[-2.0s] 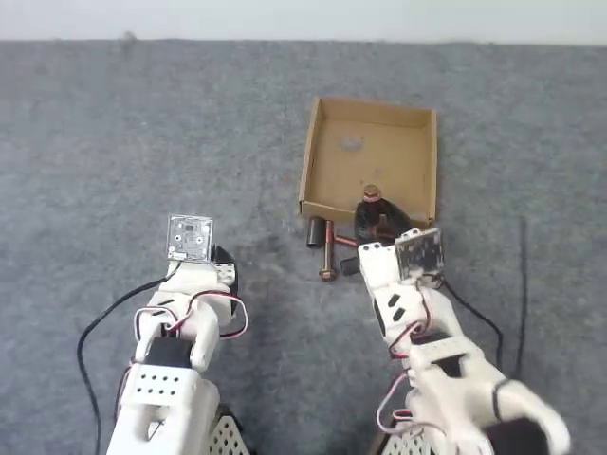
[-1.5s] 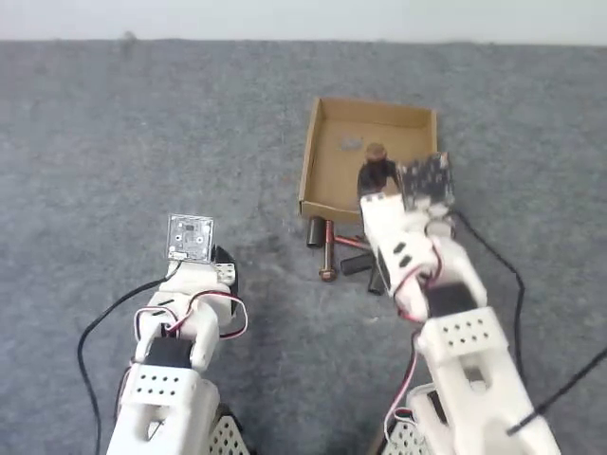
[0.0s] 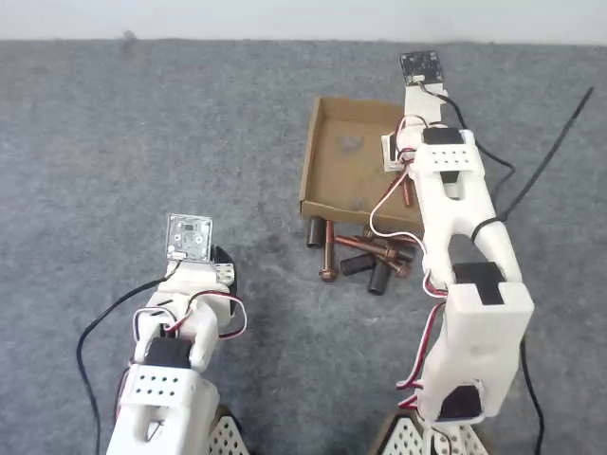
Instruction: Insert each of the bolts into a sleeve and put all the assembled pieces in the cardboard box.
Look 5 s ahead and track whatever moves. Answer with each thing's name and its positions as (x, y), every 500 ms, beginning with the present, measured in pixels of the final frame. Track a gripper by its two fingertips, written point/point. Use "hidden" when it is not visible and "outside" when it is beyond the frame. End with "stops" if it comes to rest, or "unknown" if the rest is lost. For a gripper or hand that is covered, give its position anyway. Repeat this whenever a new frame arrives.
copper bolt: (402, 179) (394, 180) hidden hidden hidden hidden (375, 184) stops
right gripper: (392, 173)/(409, 169) (394, 181)/(419, 176) (386, 214)/(408, 206) (367, 251)/(384, 236) (355, 269)/(366, 247) (355, 274)/(357, 248) (359, 275)/(358, 251) (361, 274)/(358, 256) (376, 262)/(382, 250) (394, 247)/(411, 241) (486, 254)/(503, 261)

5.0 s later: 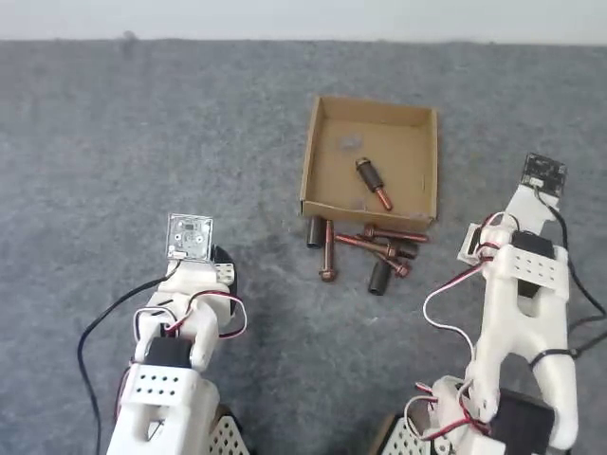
copper bolt: (328, 252) (328, 252) (328, 252) (328, 252) (328, 252) (328, 252) (325, 253) (317, 260) (311, 269) hidden hidden
left gripper: (211, 248)/(217, 246) (213, 230)/(230, 227) (247, 236)/(267, 234) (280, 242)/(304, 241) (314, 248)/(341, 248) (318, 244)/(338, 245) (319, 244)/(333, 245) (313, 251)/(325, 256) (281, 260)/(292, 268) (239, 262)/(248, 271) (234, 264)/(242, 274)

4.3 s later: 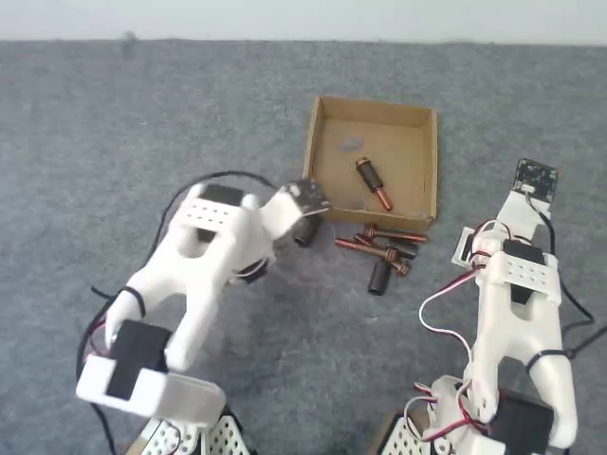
copper bolt: hidden hidden (239, 268) (240, 269) (242, 260) (244, 235) (246, 224) (247, 224) (249, 223) (241, 227) (238, 230)
left gripper: (241, 262)/(250, 270) (236, 264)/(244, 273) (231, 266)/(238, 276) (229, 268)/(234, 278) (230, 256)/(234, 267) (226, 229)/(236, 225) (228, 211)/(241, 205) (233, 215)/(248, 206) (236, 214)/(251, 208) (234, 217)/(248, 216) (232, 220)/(245, 220)
right gripper: (480, 259)/(497, 264) (479, 258)/(496, 264) (478, 257)/(495, 263) (477, 258)/(494, 264) (477, 258)/(494, 264) (477, 258)/(494, 264) (477, 258)/(494, 264) (477, 258)/(494, 264) (477, 258)/(494, 264) (477, 258)/(494, 264) (480, 246)/(498, 252)

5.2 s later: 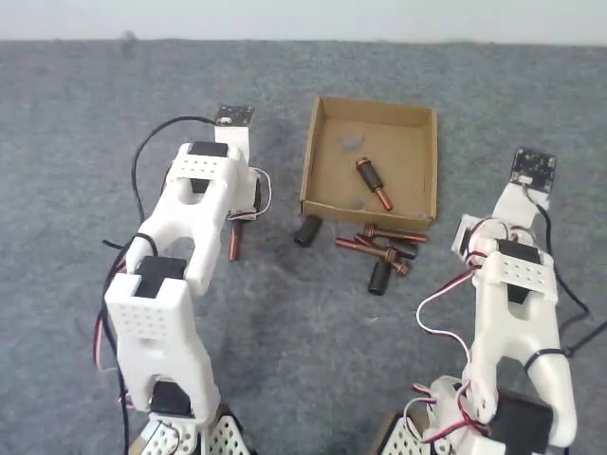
black sleeve: hidden hidden hidden (349, 163) hidden hidden (357, 271) stops
right gripper: (483, 239)/(500, 245) (427, 210)/(446, 211) (372, 181)/(393, 178) (331, 180)/(354, 175) (311, 223)/(337, 215) (333, 200)/(341, 198) (349, 189)/(357, 188) (365, 220)/(374, 218) (376, 246)/(388, 243) (378, 262)/(394, 260) (377, 273)/(396, 270)

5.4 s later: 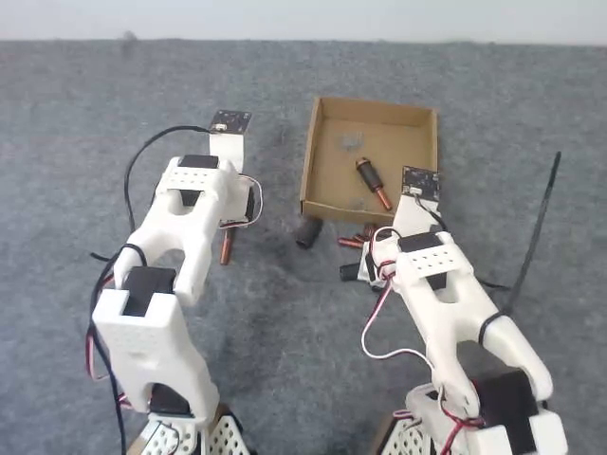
copper bolt: (230, 235) (230, 235) (230, 235) (230, 235) (230, 235) (230, 235) (230, 235) (230, 235) (226, 223) hidden hidden
black sleeve: (380, 279) (383, 278) hidden hidden (358, 137) (343, 159) (318, 195) (308, 227) (313, 236) stops
left gripper: (226, 223)/(238, 225) (226, 223)/(238, 225) (226, 223)/(238, 225) (226, 223)/(238, 225) (226, 223)/(238, 225) (226, 223)/(238, 225) (226, 223)/(238, 225) (226, 223)/(238, 225) (222, 208)/(235, 210) (238, 179)/(252, 178) (259, 162)/(274, 162)
right gripper: (373, 278)/(396, 275) (374, 274)/(393, 273) (375, 256)/(393, 254) (364, 213)/(382, 210) (349, 153)/(369, 147) (331, 156)/(352, 149) (307, 193)/(327, 185) (297, 225)/(317, 215) (303, 234)/(322, 224) stops

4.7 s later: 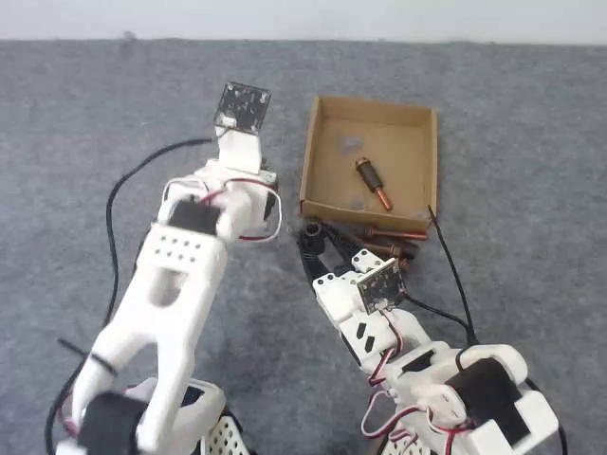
copper bolt: hidden (278, 171) (288, 185) (300, 197) (307, 199) (310, 202) (314, 206) (315, 214) (314, 224) (323, 227) (326, 225)
black sleeve: (314, 238) (314, 238) (314, 238) (314, 238) (314, 238) (314, 238) (316, 236) (320, 234) (318, 233) (324, 227) (326, 226)
left gripper: (250, 166)/(265, 164) (265, 160)/(281, 161) (280, 174)/(297, 178) (292, 187)/(309, 191) (299, 188)/(316, 192) (303, 188)/(319, 193) (306, 192)/(322, 197) (306, 201)/(323, 206) (305, 210)/(322, 216) (296, 205)/(335, 221) (300, 203)/(338, 220)
right gripper: (303, 235)/(323, 225) (303, 235)/(323, 225) (303, 235)/(323, 225) (303, 235)/(324, 225) (303, 235)/(324, 226) (304, 235)/(325, 226) (307, 234)/(327, 224) (310, 231)/(330, 222) (309, 230)/(329, 221) (318, 223)/(337, 214) (319, 221)/(339, 213)

